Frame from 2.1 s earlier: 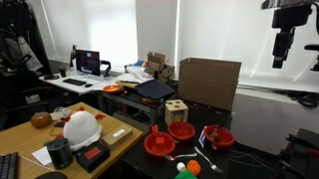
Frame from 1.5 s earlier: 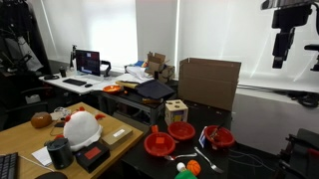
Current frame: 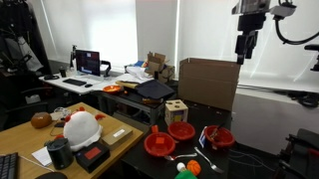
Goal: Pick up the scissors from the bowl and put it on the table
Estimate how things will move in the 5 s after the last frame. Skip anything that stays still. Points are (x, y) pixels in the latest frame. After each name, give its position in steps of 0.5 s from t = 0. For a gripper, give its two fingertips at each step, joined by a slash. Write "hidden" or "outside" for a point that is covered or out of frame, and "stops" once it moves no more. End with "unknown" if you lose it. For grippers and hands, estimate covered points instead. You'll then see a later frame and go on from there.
gripper: (247, 59)/(240, 64) (218, 69)/(208, 73) (207, 83)/(195, 87) (210, 82)/(198, 85) (207, 90)/(194, 91) (204, 101)/(190, 101) (204, 106)/(190, 106) (214, 112)/(199, 112) (223, 121)/(207, 120) (224, 127)/(208, 124) (224, 137)/(208, 131)

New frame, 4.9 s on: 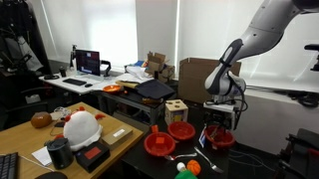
gripper: (224, 135)/(208, 130) (229, 138)/(213, 132) (231, 135)/(216, 129) (224, 129)/(211, 122) (222, 131)/(208, 124) (224, 134)/(210, 128) (226, 137)/(211, 130) (227, 134)/(212, 128) (225, 136)/(211, 131) (226, 138)/(212, 133) (225, 136)/(214, 132)

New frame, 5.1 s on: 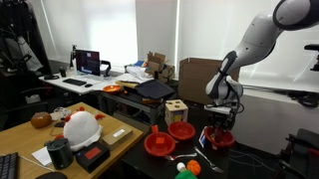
black and orange scissors: (216, 133) (216, 133) (216, 133) (216, 133) (216, 133) (216, 133) (216, 133) (216, 133) (216, 133) (215, 130) (213, 127)
gripper: (224, 135)/(214, 132) (221, 130)/(211, 127) (221, 130)/(207, 127) (224, 137)/(209, 133) (228, 139)/(213, 135) (228, 138)/(213, 134) (226, 135)/(212, 130) (225, 135)/(211, 130) (225, 136)/(211, 132) (220, 136)/(213, 134) (216, 133)/(212, 132)

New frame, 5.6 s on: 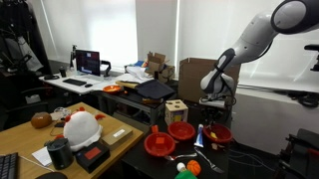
black and orange scissors: (211, 123) (209, 117) (202, 109) (192, 106) (190, 113) (190, 121) (195, 133) (203, 145) (212, 157) (214, 162) (214, 164)
gripper: (213, 126)/(209, 125) (211, 120)/(207, 120) (204, 110)/(200, 110) (191, 106)/(187, 106) (186, 110)/(182, 110) (184, 117)/(180, 117) (191, 130)/(187, 130) (201, 147)/(197, 148) (209, 158)/(205, 159) (211, 161)/(207, 162) (210, 163)/(206, 164)

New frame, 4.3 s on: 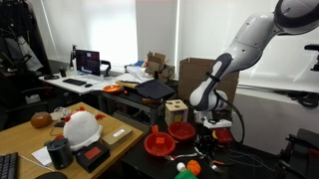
black and orange scissors: (214, 162) (214, 164) (214, 166) (215, 167) (213, 169) (210, 171) stops
gripper: (211, 161)/(207, 162) (210, 163)/(206, 164) (210, 165)/(206, 166) (211, 168)/(207, 169) (213, 167)/(206, 168) (215, 161)/(201, 164) (212, 147)/(198, 149) (210, 131)/(195, 132) (211, 126)/(196, 126) (209, 114)/(195, 115) (211, 102)/(198, 105)

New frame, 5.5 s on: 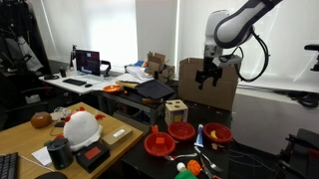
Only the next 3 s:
gripper: (213, 86)/(201, 89) (212, 74)/(201, 77) (210, 68)/(199, 70) (209, 63)/(199, 64) (226, 52)/(217, 54) (234, 48)/(229, 49) (232, 52)/(227, 52)

